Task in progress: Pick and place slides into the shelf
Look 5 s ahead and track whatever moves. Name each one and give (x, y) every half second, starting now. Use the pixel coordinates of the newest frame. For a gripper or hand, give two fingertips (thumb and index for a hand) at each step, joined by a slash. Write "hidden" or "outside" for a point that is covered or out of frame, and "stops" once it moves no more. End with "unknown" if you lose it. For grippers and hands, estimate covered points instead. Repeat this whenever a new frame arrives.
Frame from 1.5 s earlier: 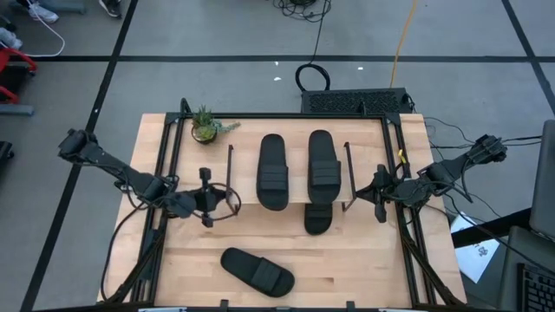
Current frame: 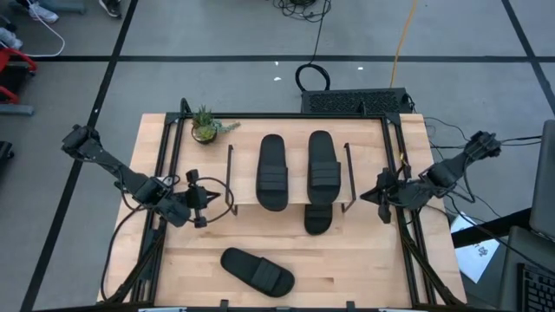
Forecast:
robot's left gripper: (221, 195)/(221, 195) (215, 214)/(215, 214) (223, 238)/(223, 238) (233, 242)/(233, 242) (230, 204)/(230, 204) (214, 200)/(214, 200) (219, 226)/(219, 226) (232, 253)/(232, 253) (247, 257)/(246, 261) (259, 252)/(252, 263) (261, 257)/(252, 269)
robot's right gripper: (360, 197)/(360, 197) (365, 201)/(365, 201) (370, 241)/(370, 241) (364, 271)/(364, 271) (364, 217)/(364, 217) (369, 214)/(369, 214) (372, 208)/(372, 208) (373, 205)/(373, 205) (371, 207)/(371, 207) stops

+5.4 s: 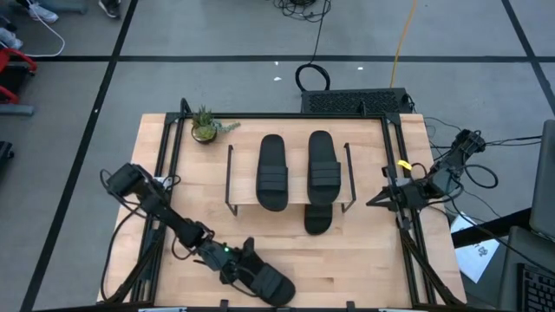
black slide sandal: (263, 277) (263, 278) (264, 278) (264, 277) (261, 271) (253, 269) (257, 262) (260, 257) stops
robot's left gripper: (264, 265)/(256, 273) (264, 269)/(256, 275) (266, 279)/(256, 281) (268, 278)/(258, 279) (264, 265)/(264, 266) (252, 262)/(252, 262) (258, 255)/(258, 255) (264, 248)/(264, 248) (269, 246)/(269, 246) stops
robot's right gripper: (367, 205)/(367, 205) (367, 204)/(367, 204) (367, 204)/(367, 204) (366, 204)/(366, 204) (367, 204)/(367, 204) (356, 222)/(356, 222) (319, 248)/(317, 237) (297, 255)/(295, 244) (293, 258)/(289, 249) (285, 260)/(281, 251) (277, 263)/(274, 256)

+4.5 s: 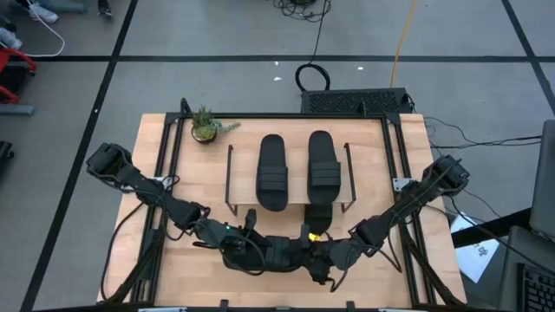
black slide sandal: (265, 254) (263, 255) (262, 255) (266, 253) (276, 254) (267, 253) (285, 239) (283, 231) (280, 226) (279, 224) (283, 221)
robot's left gripper: (272, 245)/(272, 245) (272, 246)/(272, 246) (273, 247)/(273, 247) (263, 234)/(263, 237) (254, 229)/(254, 233) (242, 227)/(242, 231) (226, 242)/(227, 246) (226, 243)/(227, 247) (226, 243)/(227, 247) (228, 250)/(229, 255) (228, 250)/(229, 255)
robot's right gripper: (285, 260)/(281, 251) (277, 263)/(274, 256) (274, 259)/(273, 258) (283, 247)/(283, 247) (291, 251)/(291, 251) (278, 252)/(278, 252) (290, 242)/(290, 242) (287, 229)/(287, 229) (278, 238)/(277, 238) (279, 236)/(279, 236) (282, 226)/(282, 226)

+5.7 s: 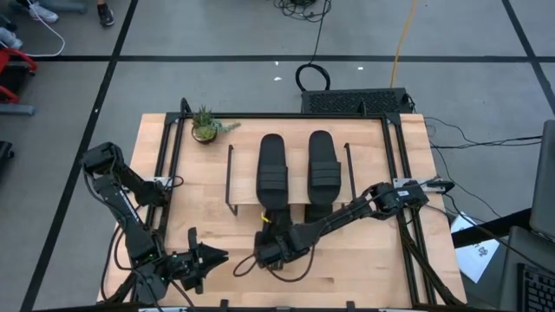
black slide sandal: (279, 221) (278, 225) (277, 227) (277, 227) (277, 227) (277, 227) (278, 224) (279, 215) (279, 210) stops
robot's left gripper: (228, 254)/(229, 259) (229, 260)/(229, 265) (227, 276)/(225, 281) (250, 271)/(247, 275) (260, 262)/(260, 262) (271, 261)/(271, 261) (274, 261)/(274, 261) (278, 250)/(278, 250) (277, 242)/(277, 242) (275, 255)/(275, 255) (265, 250)/(265, 250)
robot's right gripper: (268, 241)/(269, 236) (264, 249)/(264, 238) (265, 262)/(265, 259) (298, 279)/(298, 279) (339, 250)/(339, 250) (339, 236)/(339, 236) (338, 234)/(338, 234) (338, 235)/(338, 235) (336, 236)/(336, 236) (335, 236)/(335, 236) (331, 232)/(331, 232)

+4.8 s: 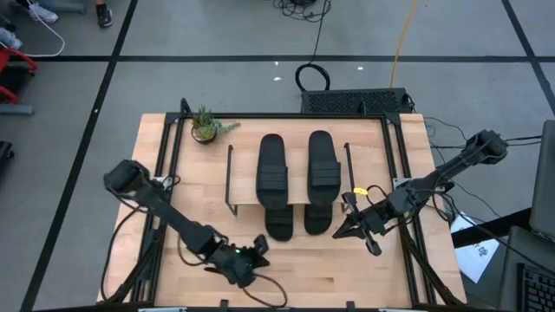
human hand: outside outside outside (62, 85)/(63, 94) (68, 55)/(64, 64) outside outside outside outside outside outside
robot's left gripper: (270, 263)/(270, 263) (257, 229)/(257, 229) (239, 184)/(239, 184) (215, 169)/(215, 169) (207, 178)/(207, 178) (197, 170)/(197, 170) (197, 165)/(197, 165) (193, 149)/(193, 149) (200, 165)/(200, 165) (209, 171)/(209, 171) (218, 177)/(218, 177)
robot's right gripper: (334, 237)/(334, 237) (327, 224)/(327, 224) (324, 193)/(324, 193) (350, 174)/(350, 174) (366, 173)/(366, 173) (365, 179)/(365, 179) (370, 174)/(370, 174) (367, 173)/(367, 173) (378, 174)/(378, 174) (373, 180)/(373, 180) (368, 182)/(368, 182)

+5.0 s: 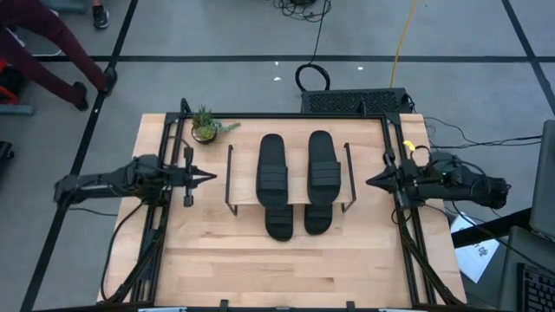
robot's right gripper: (368, 182)/(368, 182) (359, 185)/(359, 185) (354, 184)/(354, 184) (350, 183)/(350, 183) stops

